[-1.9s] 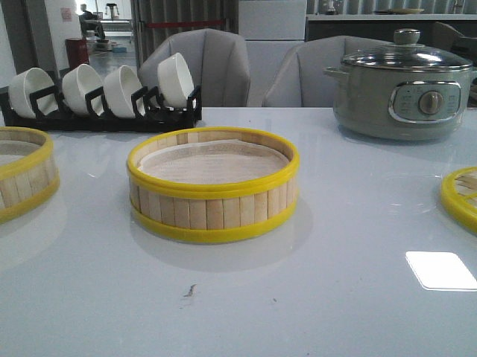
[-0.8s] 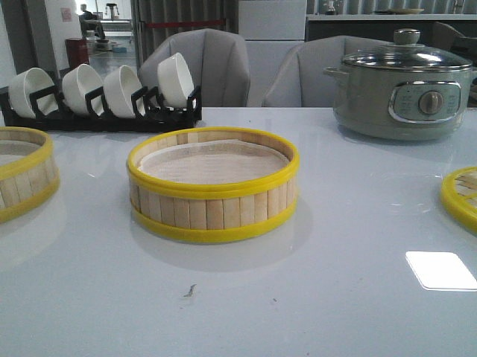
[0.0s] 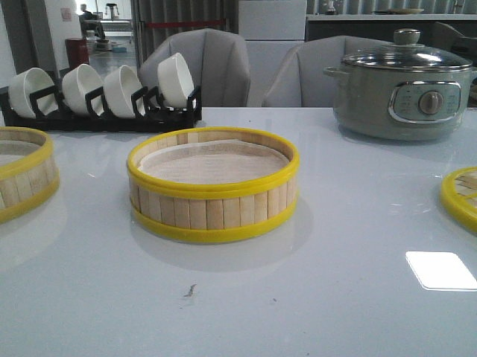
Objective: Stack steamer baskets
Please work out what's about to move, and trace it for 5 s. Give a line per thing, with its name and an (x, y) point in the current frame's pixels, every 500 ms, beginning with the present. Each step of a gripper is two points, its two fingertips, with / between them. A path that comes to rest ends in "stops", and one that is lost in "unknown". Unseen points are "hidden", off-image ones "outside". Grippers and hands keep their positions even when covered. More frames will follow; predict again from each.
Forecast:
robot's left gripper: outside outside outside outside outside outside outside outside outside outside outside/(6, 109)

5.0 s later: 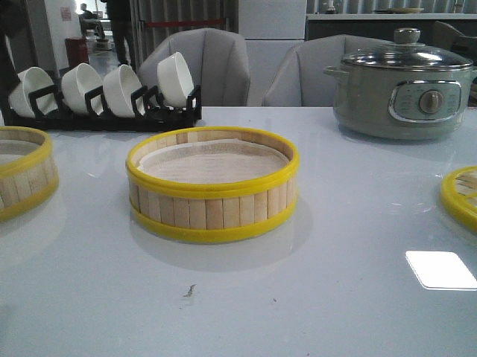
bamboo steamer basket with yellow rims: (16, 173) (16, 173) (16, 172) (15, 164) (106, 115) (191, 111) (213, 128) (209, 132) stops
robot's left gripper: outside/(10, 114) (14, 150)/(49, 156) (35, 192)/(67, 196) (46, 185)/(57, 186) (155, 97)/(164, 99) (287, 114)/(299, 117) (290, 145)/(300, 149) (279, 141)/(290, 146) (285, 142)/(295, 146) stops

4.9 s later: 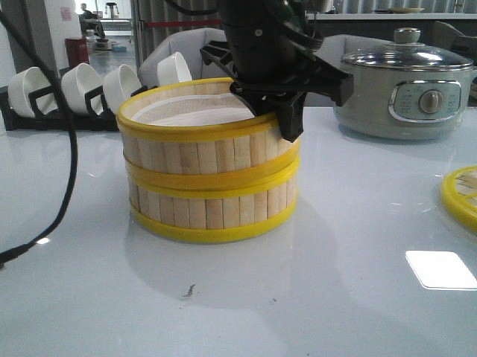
robot's left gripper: (285, 142)/(296, 146) (278, 137)/(304, 147) (277, 104)/(303, 113) (272, 66)/(281, 69) outside outside outside outside stops

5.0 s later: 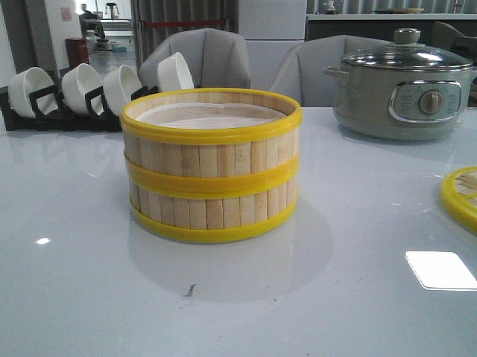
woven steamer lid with yellow rim: (467, 198) (467, 198) (467, 198) (467, 198) (467, 198) (467, 198) (467, 198) (467, 198) (467, 198) (466, 186) (466, 169)

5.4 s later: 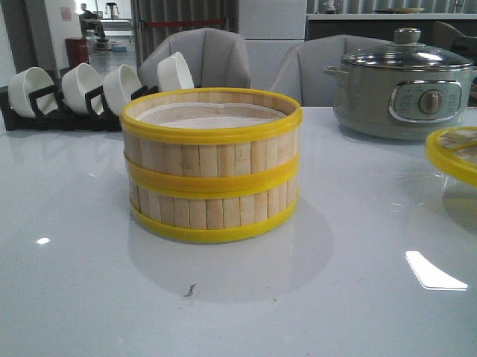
woven steamer lid with yellow rim: (465, 155) (424, 88) (323, 46) (234, 73) (214, 101) (213, 102) stops
robot's right gripper: outside outside outside (227, 22)/(246, 22) (221, 55)/(238, 54) (218, 52)/(236, 51) (218, 55)/(235, 54) (205, 51)/(236, 50) outside outside outside

